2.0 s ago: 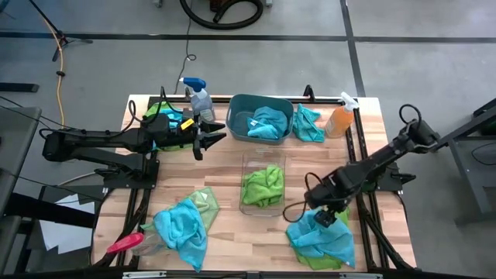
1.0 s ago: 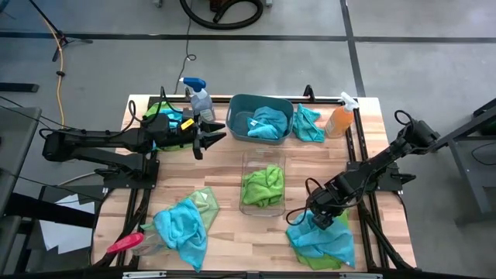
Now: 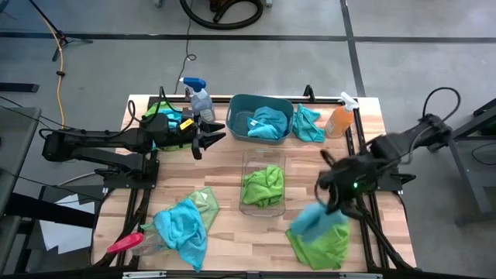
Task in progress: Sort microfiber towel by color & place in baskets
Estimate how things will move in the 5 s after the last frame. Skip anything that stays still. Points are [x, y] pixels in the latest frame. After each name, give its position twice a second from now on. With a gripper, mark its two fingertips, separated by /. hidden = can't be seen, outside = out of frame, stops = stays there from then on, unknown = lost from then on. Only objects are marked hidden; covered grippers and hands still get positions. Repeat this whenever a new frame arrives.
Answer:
blue microfiber towel: [316, 221] [268, 170] [270, 144] [275, 154] [268, 143] [260, 131] [254, 122] stops
robot's left gripper: [225, 127]/[226, 134] [224, 123]/[224, 131] [223, 128]/[223, 139] [222, 122]/[223, 133] [218, 115]/[218, 126] [214, 112]/[214, 123] [214, 112]/[214, 123] [214, 112]/[214, 123] [214, 112]/[214, 123] [215, 112]/[215, 123] [220, 118]/[220, 128]
robot's right gripper: [327, 213]/[327, 213] [288, 154]/[288, 154] [275, 138]/[275, 138] [279, 142]/[279, 142] [266, 108]/[266, 108] [254, 86]/[254, 86] [263, 111]/[263, 111] [259, 112]/[259, 112] [259, 126]/[260, 126] [256, 120]/[263, 115] [268, 111]/[274, 104]

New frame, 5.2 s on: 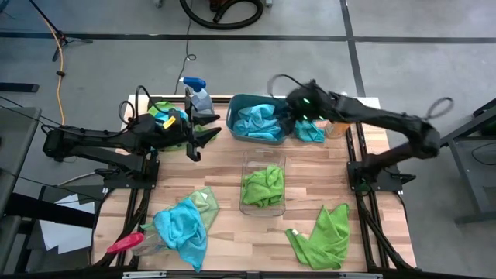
blue microfiber towel: [164, 129] [164, 129] [164, 129] [164, 129] [164, 129] [163, 130] [163, 130] [163, 128] [163, 108] [171, 113] [194, 127]
robot's left gripper: [220, 117]/[221, 127] [222, 119]/[223, 129] [202, 118]/[208, 123] [163, 125]/[171, 128] [159, 122]/[166, 127] [162, 124]/[169, 129] [162, 128]/[168, 132] [164, 126]/[164, 126] [150, 92]/[150, 93] [158, 95]/[158, 95] [189, 88]/[189, 88]
robot's right gripper: [275, 119]/[281, 112] [276, 142]/[276, 133] [276, 142]/[276, 133] [275, 139]/[277, 130] stops

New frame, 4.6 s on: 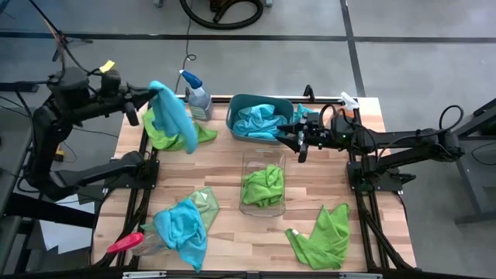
blue microfiber towel: [173, 115] [200, 130] [226, 145] [243, 150] [244, 140] [245, 130] [245, 133] [244, 139] [245, 139] [260, 134] [275, 124]
robot's left gripper: [159, 90]/[159, 90] [204, 96]/[204, 96] [239, 135]/[239, 135] [245, 131]/[245, 131] [244, 117]/[244, 117] [243, 112]/[243, 112] [250, 116]/[250, 116] [254, 123]/[254, 123] [256, 123]/[256, 124] [240, 113]/[241, 122] [211, 107]/[214, 117]
robot's right gripper: [275, 137]/[277, 128] [275, 137]/[277, 128] [280, 140]/[277, 131] [279, 141]/[278, 129] [257, 141]/[259, 128] [248, 128]/[253, 116] [244, 132]/[249, 119] [244, 129]/[249, 117] [245, 127]/[246, 124] [253, 126]/[253, 126] [278, 124]/[278, 124]

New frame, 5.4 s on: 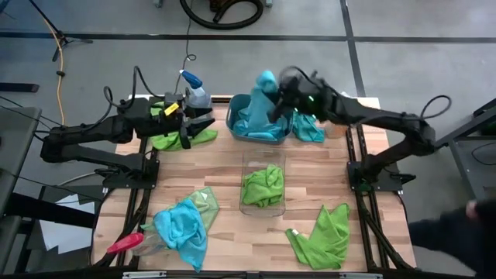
blue microfiber towel: [263, 105] [260, 112] [259, 114] [259, 115] stops
robot's left gripper: [212, 110]/[214, 119] [209, 107]/[211, 116] [208, 107]/[210, 116] [200, 104]/[202, 113] [200, 103]/[201, 113] [202, 109]/[203, 117] [211, 111]/[213, 120] [225, 114]/[227, 124] [218, 156]/[218, 166] [179, 203]/[184, 210] [173, 216]/[180, 223]
robot's right gripper: [263, 92]/[263, 92] [256, 101]/[256, 101] [256, 124]/[256, 124] [253, 123]/[258, 121] [256, 111]/[266, 104] [254, 119]/[260, 108] [267, 131]/[273, 119] [279, 145]/[281, 132] [278, 146]/[279, 133] [277, 141]/[280, 129] [278, 141]/[281, 128]

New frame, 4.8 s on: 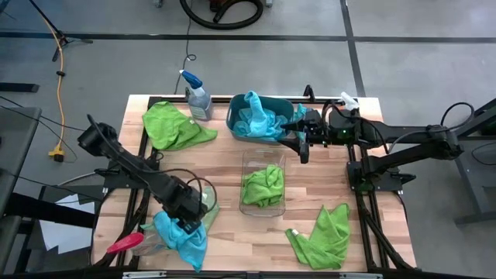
blue microfiber towel: [183, 232] [183, 232] [182, 232] [185, 216] [187, 201] [182, 205] [186, 208] [187, 231] stops
pale green microfiber towel: [194, 211] [194, 211] [194, 211] [194, 202] [200, 194] [205, 198] [207, 198] [205, 204] stops
robot's left gripper: [176, 217]/[183, 223] [173, 216]/[180, 222] [178, 216]/[180, 217] [175, 219]/[175, 219] [175, 191]/[175, 191] [176, 197]/[176, 198] [181, 199]/[181, 200] [185, 188]/[185, 188] [177, 220]/[178, 230] [180, 223]/[183, 235] [177, 233]/[177, 234]
robot's right gripper: [277, 140]/[280, 127] [278, 141]/[281, 129] [278, 141]/[281, 129] [278, 140]/[281, 127] [274, 150]/[276, 139] [259, 164]/[259, 152] [260, 163]/[260, 151] [260, 166]/[258, 154] [261, 169]/[260, 156] stops

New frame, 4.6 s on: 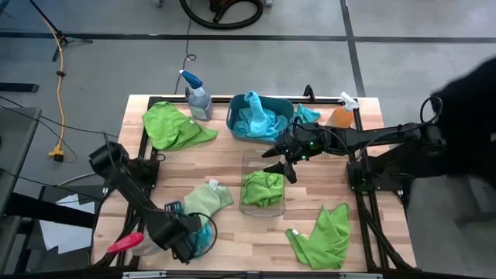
blue microfiber towel: [187, 231] [188, 234] [189, 237] [189, 238] [188, 239] [188, 240] [168, 243] [179, 217] [184, 204] [188, 194] [192, 184]
pale green microfiber towel: [205, 204] [205, 204] [205, 204] [205, 204] [205, 204] [205, 204] [193, 219] [186, 211] [189, 204] [195, 197] [201, 191]
robot's left gripper: [180, 223]/[182, 236] [171, 237]/[171, 238] [175, 217]/[175, 217] [169, 227]/[173, 236] [170, 221]/[177, 231] [171, 230]/[172, 231] [153, 229]/[153, 229] [161, 206]/[161, 206] [172, 177]/[172, 177] [174, 171]/[174, 171] [177, 168]/[177, 168]
robot's right gripper: [264, 171]/[263, 158] [264, 170]/[262, 158] [264, 170]/[262, 158] [264, 170]/[262, 157] [263, 169]/[263, 156] [263, 169]/[263, 156] [263, 168]/[263, 155] [258, 165]/[255, 150] [232, 168]/[229, 152] [218, 182]/[212, 167] [208, 192]/[200, 177]

